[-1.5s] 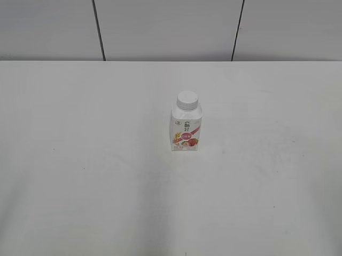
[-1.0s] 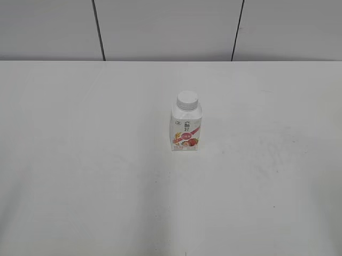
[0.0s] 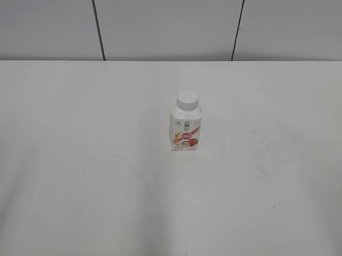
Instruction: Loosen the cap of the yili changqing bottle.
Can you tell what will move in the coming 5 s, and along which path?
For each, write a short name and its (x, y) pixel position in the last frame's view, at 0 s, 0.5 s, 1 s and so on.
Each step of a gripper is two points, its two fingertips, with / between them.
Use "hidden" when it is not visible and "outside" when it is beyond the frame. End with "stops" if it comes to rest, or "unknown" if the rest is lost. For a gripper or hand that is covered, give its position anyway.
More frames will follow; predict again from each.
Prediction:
robot's left gripper: outside outside outside/(23, 58) (93, 99)/(106, 122) (131, 101)/(133, 124) (167, 111)/(170, 131) (184, 116)/(188, 135) (195, 119)/(198, 139) (196, 125)/(198, 142) stops

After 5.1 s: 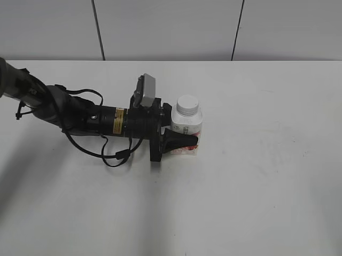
white yogurt bottle with strawberry label: (186, 128) (183, 130) (179, 131) (177, 133) (177, 133) (177, 133) (177, 133) (177, 133) (178, 133) stops
white screw cap: (188, 104) (184, 106) (181, 107) (178, 109) (178, 109) (178, 109) (178, 109) (178, 109) (179, 110) stops
robot's left gripper: (196, 127)/(198, 141) (191, 127)/(193, 141) (187, 130)/(189, 145) (187, 131)/(189, 146) (187, 132)/(189, 146) (187, 132)/(189, 147) (187, 132)/(189, 147) (187, 132)/(189, 147) (187, 132)/(190, 147) (191, 134)/(193, 149) (191, 134)/(193, 149)
robot's right gripper: outside outside outside outside outside (326, 98)/outside (252, 72)/(286, 83) (186, 85)/(217, 91) (170, 96)/(201, 99) stops

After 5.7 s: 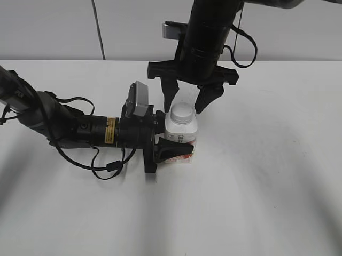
white screw cap: (182, 112) (182, 112) (182, 112) (183, 112) (183, 112) (183, 111) (181, 108) (180, 104) (186, 93) (193, 84) (230, 105)
robot's right gripper: (167, 110)/(194, 111) (167, 111)/(192, 112) (170, 111)/(194, 111) (170, 116)/(194, 116) (171, 116)/(192, 116) (176, 121)/(189, 111) (183, 123)/(183, 108) (182, 114)/(179, 99) (181, 103)/(180, 87) (186, 92)/(198, 80) (205, 82)/(221, 77)

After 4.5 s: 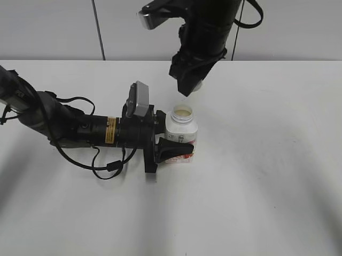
white screw cap: (192, 83) (228, 104) (265, 125) (281, 137) (284, 143) (286, 148) (282, 152) (280, 155) stops
robot's right gripper: (185, 93)/(196, 81) (204, 82)/(220, 77) (247, 107)/(264, 106) (270, 142)/(289, 142) (271, 149)/(289, 149) (275, 151)/(293, 150) (275, 151)/(294, 150) (274, 151)/(295, 151) (274, 142)/(298, 142) (273, 131)/(298, 131) (273, 131)/(298, 131)

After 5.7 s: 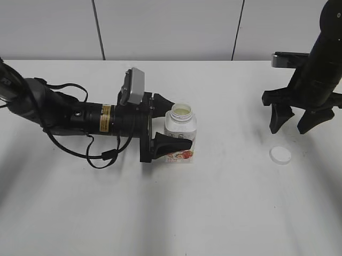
robot's left gripper: (189, 120)/(191, 143) (192, 100)/(193, 124) (192, 70)/(195, 92) (96, 14)/(120, 30) (53, 53)/(83, 59) (26, 76)/(61, 77) (4, 86)/(34, 84) outside/(1, 85) outside outside outside
robot's right gripper: (274, 132)/(299, 132) (276, 134)/(302, 134) (285, 103)/(313, 103) (299, 73)/(329, 74) (311, 48)/(341, 52) (311, 47)/outside (316, 48)/outside (340, 79)/outside outside outside outside

